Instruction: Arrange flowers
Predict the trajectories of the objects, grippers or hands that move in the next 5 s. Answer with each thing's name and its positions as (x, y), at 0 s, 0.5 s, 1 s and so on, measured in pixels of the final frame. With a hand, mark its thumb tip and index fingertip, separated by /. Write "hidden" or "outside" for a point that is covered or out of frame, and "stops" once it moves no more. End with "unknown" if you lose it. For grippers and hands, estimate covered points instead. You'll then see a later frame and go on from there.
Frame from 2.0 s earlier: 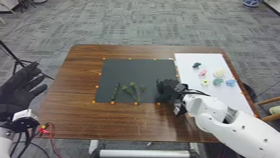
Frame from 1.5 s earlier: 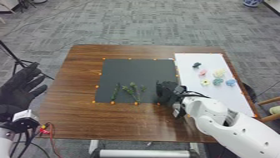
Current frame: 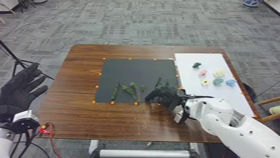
left hand: (47, 88)/(45, 78) (47, 88)/(45, 78) (47, 88)/(45, 78) (46, 87)/(45, 77) (46, 87)/(44, 77) (46, 87)/(44, 78) (46, 87)/(44, 78) (46, 87)/(44, 78) (48, 85)/(46, 75) (62, 74)/(62, 65) (80, 54)/(82, 44)
right hand: (158, 101)/(146, 100) (162, 102)/(150, 102) (164, 102)/(152, 102) (166, 102)/(154, 102) (173, 95)/(166, 90) (180, 86)/(180, 75) (189, 82)/(193, 66) (197, 90)/(199, 78) (202, 87)/(201, 79) (186, 81)/(184, 75) (134, 87)/(132, 81)

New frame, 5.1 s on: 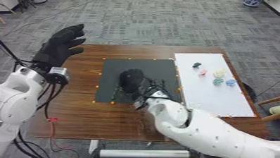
left hand: (83, 50)/(85, 40) (92, 43)/(95, 34) (99, 42)/(102, 33) (103, 42)/(106, 33) (105, 42)/(108, 33) (104, 42)/(107, 32) (102, 42)/(105, 33) (102, 42)/(105, 33) (103, 43)/(106, 34) (100, 42)/(103, 33) (98, 42)/(100, 33)
right hand: (123, 89)/(121, 83) (98, 91)/(95, 83) (97, 87)/(93, 80) (97, 86)/(93, 80) (98, 89)/(94, 81) (99, 90)/(95, 80) (100, 92)/(95, 82) (99, 95)/(94, 83) (97, 99)/(91, 89) (98, 96)/(94, 87) (100, 93)/(97, 85)

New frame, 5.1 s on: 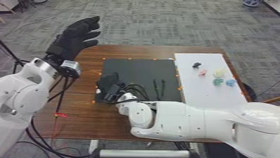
light teal flower: (218, 82) (218, 82) hidden (218, 82) (217, 82) (209, 84) (201, 83) (187, 80) (185, 80) (183, 82) (174, 82)
left hand: (97, 42)/(100, 33) (80, 40)/(81, 30) (69, 66)/(69, 57) (72, 70)/(71, 60) (70, 69)/(70, 60) (70, 69)/(70, 60) stops
right hand: (101, 93)/(98, 84) (106, 75)/(105, 62) (198, 72)/(208, 58) (223, 80)/(231, 69) (217, 86)/(222, 75) (210, 86)/(213, 80) (207, 86)/(207, 78) (202, 88)/(202, 77) (190, 87)/(190, 76) (184, 87)/(184, 79) (179, 86)/(179, 78)

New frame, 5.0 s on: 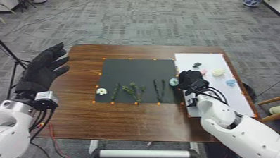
light teal flower: (174, 82) (174, 81) (174, 81) hidden hidden hidden hidden hidden hidden hidden (113, 82)
left hand: (69, 68)/(68, 58) (67, 68)/(67, 58) (67, 68)/(67, 58) (67, 68)/(67, 58) (67, 67)/(67, 57) (69, 64)/(68, 55) (71, 58)/(72, 49) (74, 52)/(75, 43) (77, 51)/(77, 42) stops
right hand: (179, 86)/(179, 78) (178, 84)/(181, 70) (171, 86)/(171, 68) (170, 84)/(170, 70) (170, 82)/(170, 72) (160, 80)/(159, 72) (135, 78)/(132, 70) (109, 76)/(105, 67) (110, 77)/(106, 68) stops

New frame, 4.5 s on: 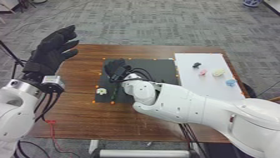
blue flower: (231, 83) (231, 83) (231, 83) (231, 83) hidden (231, 82) (229, 81) (226, 80) (224, 78) (219, 78) (215, 78)
left hand: (78, 51)/(79, 42) (78, 51)/(79, 42) (76, 52)/(77, 42) (67, 59)/(68, 49) (68, 70)/(68, 60) (66, 68)/(66, 59) (62, 67)/(62, 57) stops
right hand: (110, 79)/(105, 69) (111, 79)/(107, 68) (110, 77)/(107, 64) (148, 67)/(152, 52) (209, 71)/(220, 59) (223, 80)/(233, 69) (225, 84)/(232, 75) (221, 84)/(230, 75) (217, 85)/(228, 76) (214, 81)/(224, 73) (214, 81)/(220, 72)

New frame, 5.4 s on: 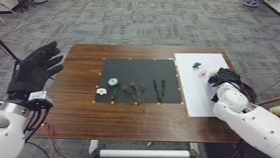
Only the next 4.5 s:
blue flower: (213, 78) (209, 79) (206, 80) (176, 71) (136, 67) (130, 75) (129, 80) (128, 82) stops
left hand: (63, 66)/(62, 57) (62, 66)/(62, 57) (62, 66)/(62, 57) (60, 64)/(61, 54) (61, 57)/(62, 47) (47, 75)/(47, 65) (45, 78)/(44, 68) (46, 77)/(45, 67) stops
right hand: (209, 82)/(217, 73) (207, 81)/(213, 72) (205, 80)/(208, 72) (176, 72)/(179, 64) (137, 68)/(137, 59) (130, 77)/(129, 66) (130, 81)/(127, 70) (129, 82)/(126, 70) (130, 78)/(130, 64) (132, 74)/(133, 58)

